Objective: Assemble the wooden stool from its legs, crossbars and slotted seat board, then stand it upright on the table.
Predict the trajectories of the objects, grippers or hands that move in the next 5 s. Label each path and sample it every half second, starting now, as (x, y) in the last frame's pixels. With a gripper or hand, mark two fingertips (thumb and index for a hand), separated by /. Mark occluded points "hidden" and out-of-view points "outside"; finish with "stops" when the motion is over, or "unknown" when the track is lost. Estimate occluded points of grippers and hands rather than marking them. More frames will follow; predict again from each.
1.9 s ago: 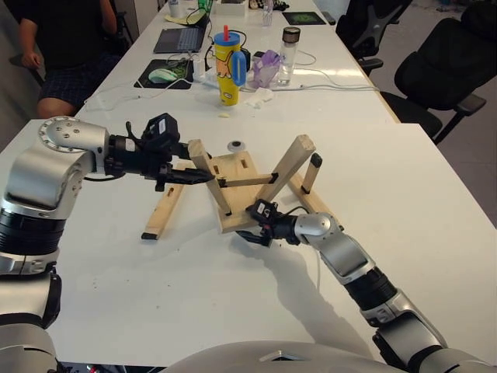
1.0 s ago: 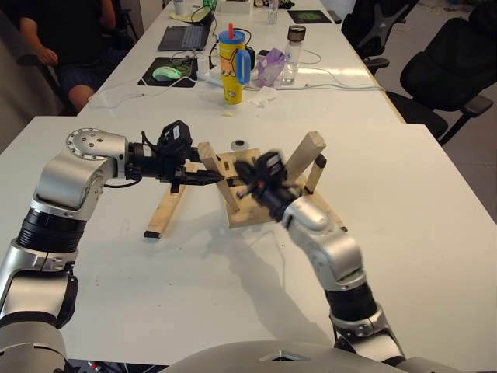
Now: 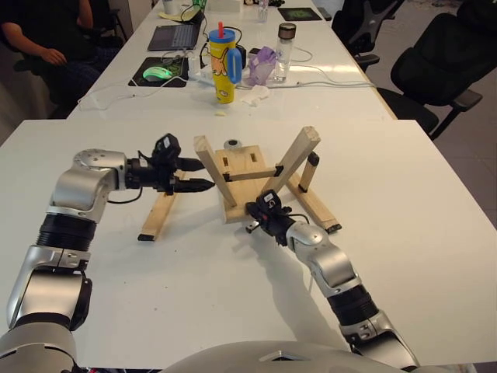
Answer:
wooden seat board with two braced legs: (252, 176) (252, 176) (249, 176) (248, 175) (251, 174) (251, 174) (231, 173) (212, 171) (210, 170) (213, 178) (214, 181)
left gripper: (215, 184)/(207, 165) outside outside (224, 88)/(213, 85) (169, 177)/(163, 178) (215, 221)/(210, 221) (214, 218)/(209, 216) (213, 214)/(208, 212) (197, 212)/(192, 209) (178, 191)/(173, 187) (184, 232)/(179, 228)
right gripper: (245, 207)/(248, 203) (244, 208)/(247, 204) (240, 207)/(243, 204) (238, 205)/(241, 202) (235, 204)/(238, 200) (254, 197)/(257, 194) (244, 184)/(248, 180) (235, 172)/(238, 167) (201, 176)/(203, 171) (234, 193)/(237, 189) (261, 205)/(263, 202)
human hand on the left: (66, 58)/(64, 64) outside (36, 65)/(33, 72) (32, 65)/(30, 72) (33, 62)/(30, 68) (42, 61)/(40, 68) (50, 61)/(48, 67) (58, 61)/(56, 66) (59, 61)/(57, 67) (55, 61)/(53, 67) (49, 63)/(46, 69)
human hand on the right: (82, 23)/(87, 28) outside outside (92, 28)/(98, 33) (96, 26)/(101, 31) (92, 26)/(98, 30) (85, 25)/(91, 30) (78, 25)/(84, 30) (78, 24)/(84, 29) (82, 22)/(88, 26) (92, 9)/(97, 8)

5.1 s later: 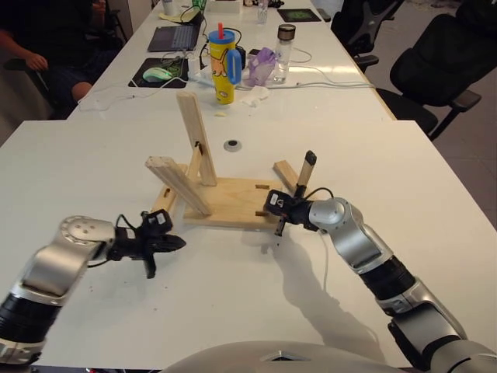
wooden seat board with two braced legs: (214, 181) (225, 179) (246, 173) (246, 173) (245, 173) (243, 175) (241, 176) (241, 176) (241, 176) (242, 174) (242, 171)
wooden leg with attached crossbar: (304, 188) (303, 189) (305, 187) (305, 187) (304, 187) (307, 182) (328, 121) (319, 95) (279, 135) (268, 152) (246, 161)
left gripper: (186, 243)/(182, 239) (212, 205)/(208, 201) (219, 193)/(215, 189) (218, 200)/(209, 191) (219, 203)/(209, 191) (228, 186)/(218, 175) (230, 149)/(221, 140) (234, 124)/(226, 117) (240, 123)/(232, 115) (234, 135)/(232, 127) (219, 148)/(215, 139)
right gripper: (265, 207)/(267, 204) (249, 216)/(252, 212) (242, 201)/(247, 196) (286, 209)/(300, 200) (303, 209)/(320, 197) (306, 202)/(323, 193) (314, 154)/(333, 148) (305, 145)/(321, 137) (280, 187)/(289, 171) (276, 206)/(283, 188) (268, 219)/(275, 198)
human hand on the left: (47, 64)/(45, 70) (53, 72)/(50, 78) (68, 82)/(65, 89) (82, 86)/(78, 94) (86, 89)/(82, 97) (81, 93)/(78, 101) (79, 96)/(76, 104) (82, 92)/(79, 100) (91, 83)/(87, 91) (96, 79)/(91, 87) (96, 79)/(91, 87)
human hand on the right: (94, 6)/(99, 4) (121, 37)/(126, 41) (113, 30)/(118, 32) (80, 12)/(81, 9) (56, 3)/(59, 0) outside outside outside outside (35, 2)/(37, 0) (36, 2)/(38, 0)

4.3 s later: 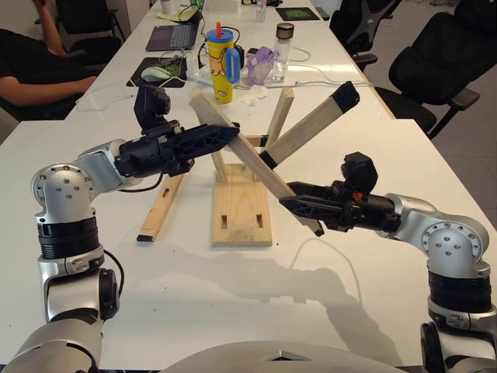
wooden seat board with two braced legs: (241, 176) (242, 172) (242, 169) (242, 166) (244, 166) (242, 166) (239, 166) (244, 166) (238, 166) stops
wooden leg with attached crossbar: (277, 148) (255, 157) (232, 166) (210, 175) (221, 182) (224, 185) (221, 185) (225, 184) (215, 185) (212, 184) (209, 184)
slotted wooden leg: (162, 202) (163, 202) (163, 202) (163, 202) (163, 202) (162, 203) (159, 204) (162, 200) (143, 122) (205, 139) (266, 157)
left gripper: (240, 130)/(238, 123) (225, 143)/(222, 134) (210, 156)/(205, 146) (195, 169)/(189, 157) (212, 181)/(207, 163) (208, 216)/(200, 198) (165, 215)/(144, 211) (165, 220)/(146, 214) (148, 139)/(128, 134) (187, 165)/(170, 156) (226, 191)/(213, 179)
right gripper: (279, 200)/(287, 183) (271, 214)/(278, 194) (264, 227)/(270, 205) (256, 240)/(262, 215) (256, 239)/(262, 216) (253, 239)/(260, 216) (237, 239)/(247, 218) (261, 232)/(273, 213) (265, 227)/(280, 211) (298, 200)/(299, 189) (331, 173)/(319, 168)
human hand on the left: (96, 78)/(91, 87) (96, 79)/(91, 87) (96, 79)/(91, 87) (96, 79)/(91, 87) (90, 88)/(86, 95) (79, 96)/(75, 103) (75, 99)/(71, 106) (87, 88)/(82, 96) (95, 78)/(90, 86) (93, 80)/(88, 89) (92, 83)/(86, 91)

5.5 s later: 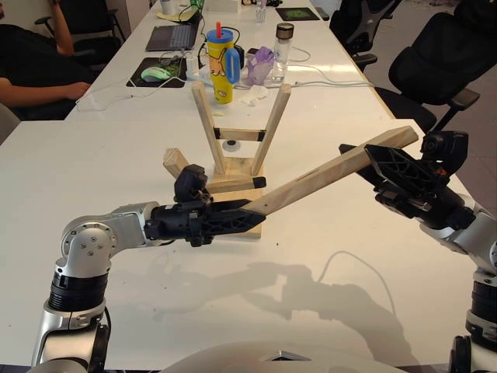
wooden seat board with two braced legs: (238, 168) (238, 168) (238, 168) (237, 167) (235, 167) (234, 163) (233, 158) (232, 154) (225, 154) stops
wooden leg with attached crossbar: (206, 183) (206, 183) (206, 183) (204, 183) (203, 185) (202, 177) (200, 168) (199, 160) (192, 168) (190, 169) (187, 165)
slotted wooden leg: (328, 174) (313, 176) (297, 177) (286, 179) (279, 176) (274, 173) (270, 169) (266, 165) (257, 168) (253, 168) (250, 164)
left gripper: (266, 218)/(255, 201) (257, 228)/(246, 211) (248, 239)/(237, 220) (248, 246)/(238, 226) (248, 246)/(239, 226) (251, 212)/(237, 191) (253, 177)/(235, 156) (255, 143)/(232, 120) (225, 124)/(196, 107) (235, 149)/(214, 129) (226, 132)/(198, 111)
right gripper: (364, 146)/(339, 146) (332, 156)/(321, 150) (300, 166)/(304, 153) (286, 174)/(286, 156) (277, 173)/(275, 155) (273, 170)/(272, 153) (268, 166)/(269, 150) (263, 162)/(266, 147) (251, 171)/(253, 152) (246, 170)/(248, 152) (252, 176)/(257, 155)
human hand on the left: (90, 85)/(85, 93) (85, 91)/(81, 98) (80, 96)/(77, 103) (91, 85)/(85, 92) (98, 76)/(92, 84) (91, 83)/(86, 91) (85, 90)/(80, 97) (78, 96)/(75, 104) (79, 96)/(75, 104) (90, 91)/(85, 98) (96, 82)/(91, 89)
human hand on the right: outside outside outside outside (28, 3)/(31, 0) outside outside outside outside (42, 5)/(44, 0) (33, 4)/(36, 0)

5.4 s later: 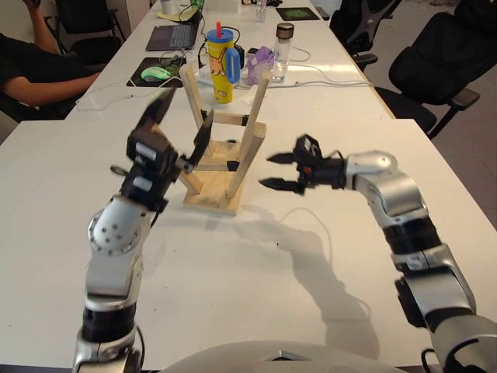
wooden seat board with two braced legs: (221, 148) (221, 148) (222, 148) (232, 149) (242, 150) (244, 150) (243, 148) (238, 143) (238, 141) (238, 145) (241, 149)
wooden leg with attached crossbar: (184, 161) (184, 161) (185, 160) (188, 157) (192, 154) (193, 152) (196, 151) (204, 151) (205, 152) (217, 161) (217, 163)
slotted wooden leg: (247, 159) (247, 159) (248, 159) (248, 160) (248, 162) (248, 162) (254, 157) (263, 151) (265, 150) (278, 149) (279, 154)
left gripper: (214, 108)/(176, 87) (210, 171)/(189, 159) (214, 197)/(205, 196) (215, 196)/(207, 195) (217, 195)/(209, 194) (218, 195)/(210, 193) (222, 197)/(213, 195) (236, 217)/(228, 214) (197, 199)/(189, 198) (211, 205)/(204, 201) (201, 204)/(195, 202)
right gripper: (259, 181)/(266, 159) outside outside outside (229, 82)/(234, 79) (232, 130)/(236, 126) (240, 175)/(243, 171) (258, 174)/(261, 170) (264, 196)/(268, 192) (269, 199)/(272, 196) (290, 182)/(294, 178)
human hand on the left: (100, 74)/(95, 82) (95, 79)/(90, 87) (91, 85)/(85, 93) (90, 89)/(85, 96) (90, 92)/(85, 100) (97, 84)/(92, 92) (104, 75)/(99, 82) (102, 74)/(96, 82) (99, 76)/(94, 83) (96, 82)/(90, 90) (89, 87)/(84, 95)
human hand on the right: (24, 2)/(27, 0) outside outside outside (64, 3)/(67, 0) outside outside (27, 2)/(30, 0) (33, 2)/(36, 0) outside outside

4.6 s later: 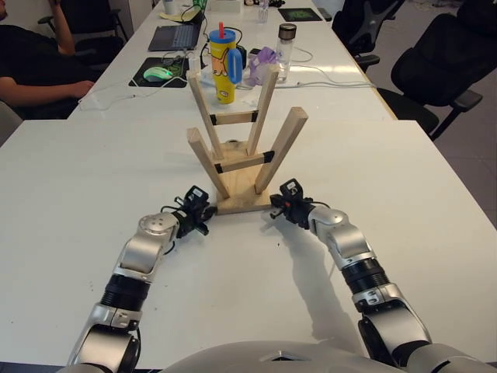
wooden seat board with two braced legs: (238, 146) (241, 149) (241, 149) (257, 151) (267, 152) (270, 152) (269, 152) (273, 159) (277, 167) (280, 173) (278, 172)
wooden leg with attached crossbar: (221, 164) (217, 163) (217, 163) (216, 151) (216, 142) (220, 139) (218, 139) (222, 151) (227, 162) (229, 171) (226, 169)
slotted wooden leg: (281, 149) (279, 155) (280, 155) (272, 157) (267, 158) (267, 158) (266, 158) (288, 171) (310, 184) (327, 194) (322, 192)
left gripper: (217, 207)/(210, 203) (197, 204)/(191, 202) (205, 204)/(198, 201) (214, 204)/(207, 201) (220, 203)/(213, 201) (222, 203)/(214, 201) (221, 202)/(214, 200) (217, 205)/(210, 203) (213, 207)/(206, 205) (212, 210)/(206, 207) (221, 214)/(216, 210)
right gripper: (269, 199)/(273, 195) (295, 177)/(299, 174) outside outside (279, 36)/(283, 32) (269, 58)/(273, 55) (269, 141)/(273, 138) (289, 174)/(293, 170) (308, 206)/(312, 203) (322, 231)/(326, 228) (314, 225)/(318, 222)
human hand on the left: (95, 83)/(89, 91) (88, 89)/(83, 96) stops

